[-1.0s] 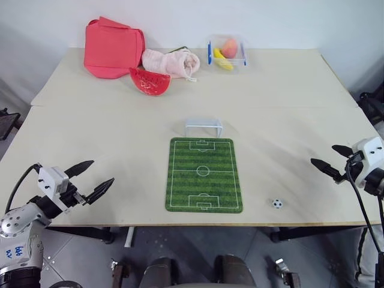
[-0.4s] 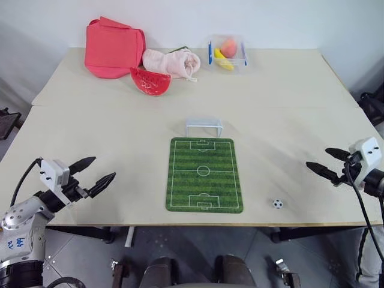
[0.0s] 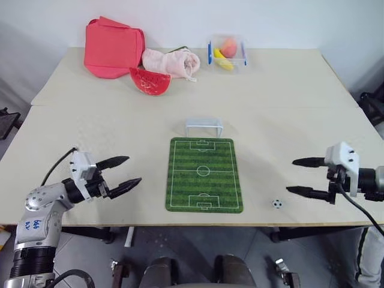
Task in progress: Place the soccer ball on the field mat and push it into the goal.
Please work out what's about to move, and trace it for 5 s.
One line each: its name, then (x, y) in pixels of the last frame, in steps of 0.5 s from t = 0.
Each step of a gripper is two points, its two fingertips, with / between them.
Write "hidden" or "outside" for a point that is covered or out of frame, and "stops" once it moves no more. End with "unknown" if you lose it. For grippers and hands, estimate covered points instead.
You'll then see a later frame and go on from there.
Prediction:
small black-and-white soccer ball: (277, 204) (278, 204) (280, 205) (257, 197) (218, 188) (205, 195) (204, 199) (203, 203) (204, 205) (203, 201) (204, 199)
left gripper: (130, 157)/(142, 178) (140, 174)/(148, 199) (138, 176)/(146, 201) (141, 172)/(149, 197) (147, 166)/(155, 191) (151, 168)/(158, 194) (153, 172)/(159, 199) (155, 176)/(160, 203) (155, 172)/(161, 200) stops
right gripper: (292, 163)/(286, 188) (274, 185)/(277, 214) (267, 193)/(269, 210) (244, 190)/(245, 201) (206, 183)/(206, 193) (193, 189)/(193, 199) (192, 194)/(193, 204) (191, 198)/(192, 208) (190, 193)/(192, 213) (191, 195)/(193, 212) (199, 211)/(200, 213)

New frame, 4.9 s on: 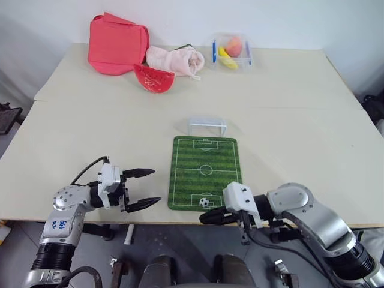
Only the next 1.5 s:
small black-and-white soccer ball: (204, 202) (206, 185) (212, 156) (215, 138)
left gripper: (155, 171)/(161, 198) (156, 167)/(161, 195) (153, 158)/(161, 184) (150, 152)/(160, 176)
right gripper: (199, 217)/(200, 220) (200, 184)/(200, 186) (222, 151)/(223, 153) (245, 142)/(245, 144)

